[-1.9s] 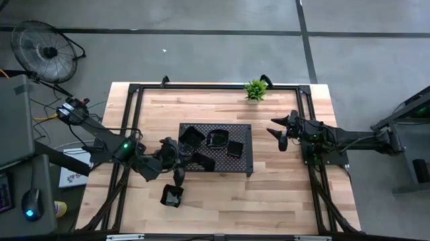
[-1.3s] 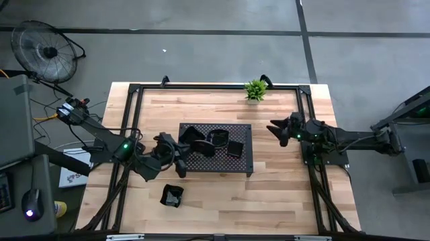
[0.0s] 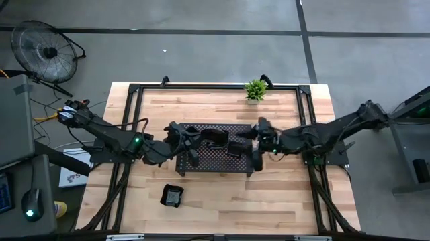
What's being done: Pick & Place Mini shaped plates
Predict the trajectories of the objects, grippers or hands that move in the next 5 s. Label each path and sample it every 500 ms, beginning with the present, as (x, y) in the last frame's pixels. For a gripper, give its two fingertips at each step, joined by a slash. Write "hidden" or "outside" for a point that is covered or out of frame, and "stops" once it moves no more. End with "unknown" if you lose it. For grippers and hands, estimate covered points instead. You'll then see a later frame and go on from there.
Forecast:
black rounded mini plate: (214, 135) (210, 127) (208, 123) (207, 122) (207, 122) (209, 124) (211, 124) (218, 118) (222, 120) (225, 128) (224, 133)
robot's left gripper: (206, 132)/(206, 132) (203, 126)/(203, 126) (199, 121)/(199, 121) (199, 120)/(199, 120) (199, 120)/(199, 120) (200, 122)/(201, 123) (198, 119)/(205, 127) (192, 115)/(198, 126) (179, 114)/(185, 127) (181, 122)/(185, 136) (172, 131)/(175, 145)
robot's right gripper: (234, 144)/(237, 133) (231, 133)/(237, 124) (222, 130)/(230, 121) (216, 128)/(224, 119) (216, 125)/(219, 122) (217, 124)/(217, 124) (219, 121)/(219, 121) (223, 116)/(223, 116) (231, 126)/(231, 126) (233, 133)/(233, 133) (230, 140)/(230, 140)

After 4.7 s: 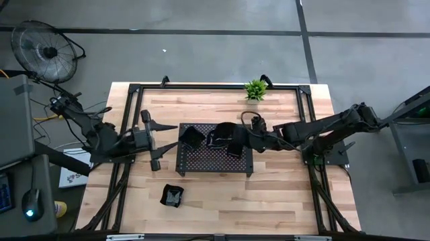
black rounded mini plate: (226, 131) (222, 134) (218, 137) stops
robot's left gripper: (177, 126)/(181, 140) (169, 134)/(172, 149) (167, 138)/(169, 153) (168, 138)/(169, 153) (168, 138)/(169, 153) (168, 138)/(169, 153) (168, 138)/(169, 153) (168, 138)/(169, 153) (169, 141)/(170, 155) (175, 169)/(172, 183) (178, 195)/(172, 206)
robot's right gripper: (233, 136)/(233, 136) (231, 138)/(231, 138) (225, 141)/(225, 141) (227, 139)/(227, 139) (228, 142)/(228, 142) (227, 142)/(227, 142) (224, 141)/(229, 142) (220, 140)/(228, 141) (224, 134)/(232, 133) (232, 130)/(238, 127) (249, 124)/(254, 119)

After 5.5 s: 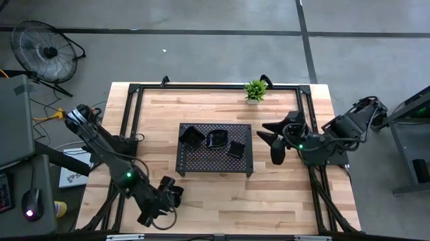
black notched square mini plate: (172, 195) (172, 195) (172, 195) (172, 195) (172, 197) (172, 199) (169, 210) (183, 182) (196, 160) (196, 133) (191, 133)
robot's left gripper: (174, 204)/(167, 215) (173, 202)/(169, 213) (172, 198)/(169, 208) (171, 200)/(169, 207) (169, 203)/(168, 206) (167, 207)/(167, 208) (161, 220)/(161, 220) (177, 193)/(177, 193) (187, 166)/(187, 166) (188, 139)/(188, 139) (178, 137)/(178, 137)

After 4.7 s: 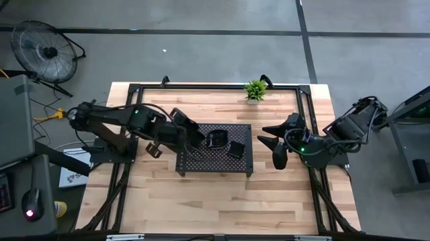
robot's left gripper: (178, 133)/(178, 133) (183, 138)/(183, 138) (185, 140)/(185, 140) (186, 141)/(186, 141) (188, 138)/(184, 143) (185, 134)/(182, 140) (172, 134)/(170, 141) (161, 145)/(160, 153) (163, 141)/(162, 148) (165, 126)/(166, 133) (168, 126)/(169, 133)
robot's right gripper: (259, 137)/(263, 130) (259, 136)/(263, 128) (259, 136)/(263, 128) (259, 136)/(263, 128) (259, 136)/(263, 128) (258, 139)/(262, 131) (260, 133)/(264, 126) (264, 136)/(269, 130) (272, 137)/(270, 130) (280, 130)/(279, 123) (277, 130)/(277, 124)

